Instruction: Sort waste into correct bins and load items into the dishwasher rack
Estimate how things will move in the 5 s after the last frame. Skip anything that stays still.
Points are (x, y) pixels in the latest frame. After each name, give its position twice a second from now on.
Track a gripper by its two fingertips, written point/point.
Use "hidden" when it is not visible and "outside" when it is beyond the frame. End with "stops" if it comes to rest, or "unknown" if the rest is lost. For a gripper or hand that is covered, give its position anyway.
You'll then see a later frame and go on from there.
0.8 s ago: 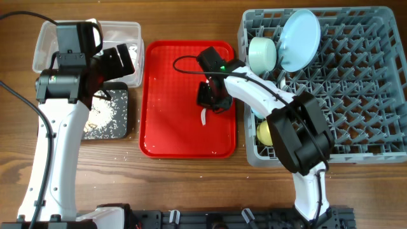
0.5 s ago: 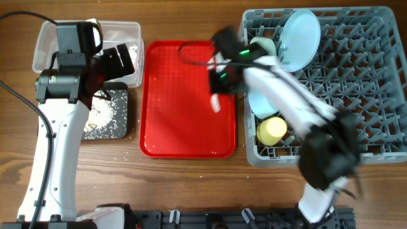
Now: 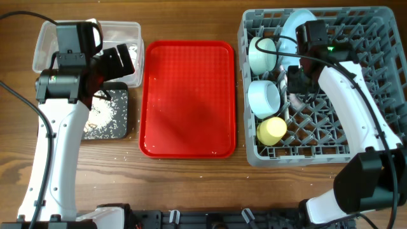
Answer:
robot's left gripper: (92, 64)/(127, 56) (92, 64)/(127, 56) (92, 64)/(127, 56) (92, 64)/(127, 56) (92, 64)/(127, 56) (92, 64)/(127, 56) (90, 64)/(125, 56) (91, 104)/(127, 100) (98, 117)/(132, 115) (104, 123)/(136, 120) (105, 123)/(136, 120)
robot's right gripper: (297, 86)/(311, 86) (286, 60)/(324, 61) (287, 59)/(326, 58) (281, 93)/(317, 85) (277, 121)/(310, 114) stops

